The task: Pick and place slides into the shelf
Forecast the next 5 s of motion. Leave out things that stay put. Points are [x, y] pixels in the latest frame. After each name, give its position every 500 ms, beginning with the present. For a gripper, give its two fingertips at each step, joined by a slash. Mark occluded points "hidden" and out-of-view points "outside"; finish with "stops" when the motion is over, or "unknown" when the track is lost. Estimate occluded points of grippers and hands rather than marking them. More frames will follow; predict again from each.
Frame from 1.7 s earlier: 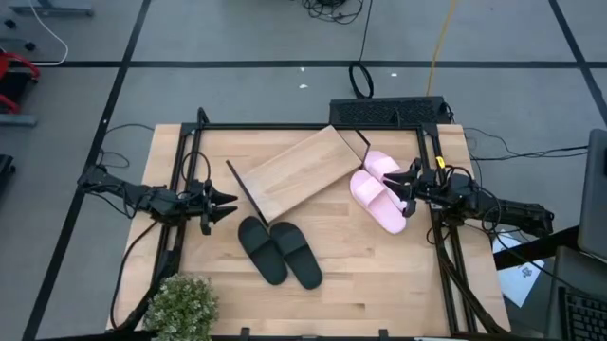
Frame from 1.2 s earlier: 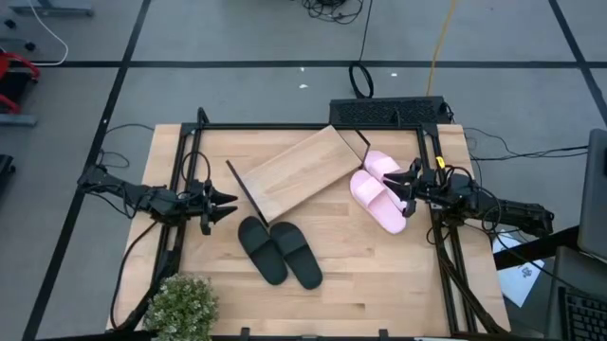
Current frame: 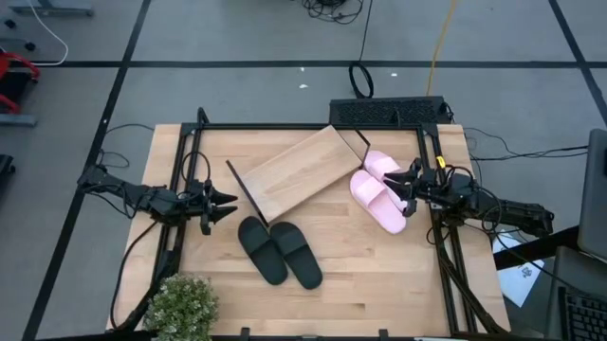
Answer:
robot's left gripper: [237, 200]/[237, 209] [237, 199]/[237, 209] [237, 198]/[237, 206] [227, 187]/[222, 194] [213, 173]/[208, 185] [251, 215]/[251, 229] [282, 264]/[287, 275] [263, 292]/[273, 298] [247, 272]/[258, 279] [252, 264]/[262, 273] [253, 261]/[263, 268]
robot's right gripper: [384, 180]/[385, 175] [402, 167]/[400, 164] [456, 159]/[453, 154] [445, 149]/[442, 143] [433, 148]/[432, 139] [382, 137]/[383, 129] [378, 136]/[380, 128] [373, 142]/[374, 134] [373, 143]/[374, 135] [369, 146]/[370, 138] [369, 146]/[370, 138]

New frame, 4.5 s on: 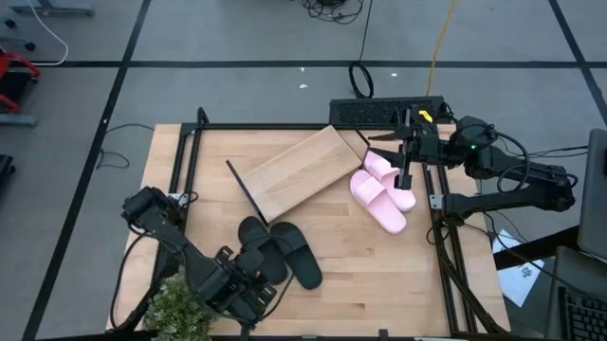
robot's left gripper: [252, 264]/[262, 273] [253, 261]/[263, 268] [249, 257]/[259, 264] [249, 253]/[259, 259] [239, 256]/[250, 263] [221, 235]/[232, 240] [229, 229]/[237, 232] [243, 230]/[249, 236] [243, 227]/[248, 234] [244, 228]/[249, 235] [248, 229]/[253, 235]
robot's right gripper: [369, 146]/[370, 138] [369, 146]/[370, 138] [368, 147]/[369, 140] [363, 142]/[365, 135] [356, 155]/[358, 149] [361, 139]/[364, 132] [363, 138]/[366, 131] [366, 131]/[369, 124] stops

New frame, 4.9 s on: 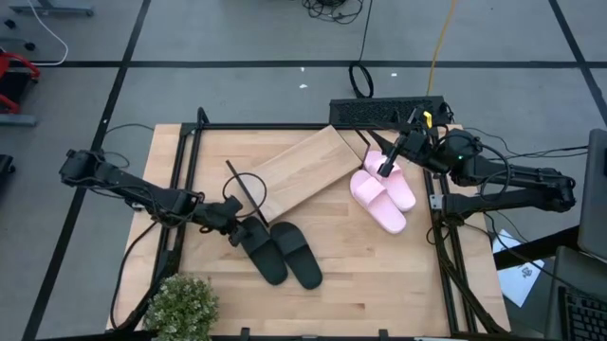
black slide sandal: [263, 250] [263, 250] [263, 250] [263, 250] [263, 250] [264, 253] [266, 255] [265, 254] [275, 209] [281, 167] [274, 145]
robot's left gripper: [249, 229]/[253, 235] [246, 230]/[250, 235] [246, 233]/[251, 239] [247, 233]/[251, 239] [249, 235]/[252, 240] [249, 239]/[251, 241] [252, 247]/[252, 247] [250, 242]/[250, 242] [256, 195]/[256, 195] [263, 152]/[263, 152] [256, 126]/[256, 126]

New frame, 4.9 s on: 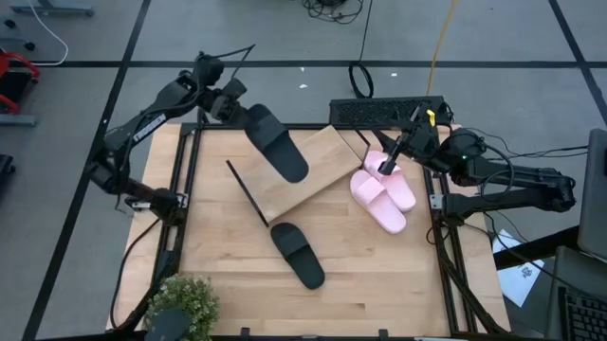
black slide sandal: [275, 143] [269, 155] [263, 168] [261, 174] [261, 178] [262, 181] [264, 180] [268, 182] [272, 182] [270, 185] [265, 188]
robot's left gripper: [256, 128]/[256, 128] [249, 143]/[249, 143] [251, 155]/[251, 155] [249, 164]/[249, 164] [253, 164]/[253, 164] [254, 167]/[254, 167] [256, 165]/[256, 165] [259, 171]/[259, 171] [265, 170]/[265, 170] [258, 171]/[258, 171] [254, 175]/[254, 175]

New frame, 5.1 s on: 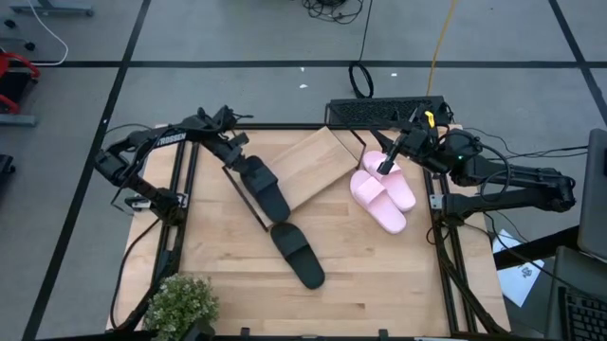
robot's left gripper: [254, 175]/[254, 175] [252, 176]/[252, 176] [250, 178]/[250, 178] [247, 180]/[247, 180] [246, 180]/[247, 180] [245, 180]/[247, 180] [245, 179]/[248, 179] [246, 167]/[249, 167] [244, 158]/[248, 159] stops

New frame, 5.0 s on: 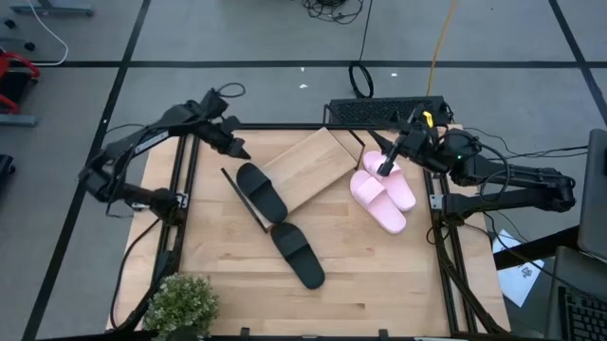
robot's left gripper: [244, 157]/[249, 158] [228, 147]/[231, 149] [220, 146]/[222, 148] [226, 152]/[228, 155] stops
robot's right gripper: [367, 128]/[370, 121] [337, 173]/[337, 167] [329, 214]/[327, 208] [325, 250]/[323, 245] [310, 250]/[308, 244] [312, 248]/[310, 237] [313, 253]/[311, 241] [304, 251]/[302, 239] [306, 250]/[305, 239] [304, 247]/[304, 237] [302, 245]/[302, 244]

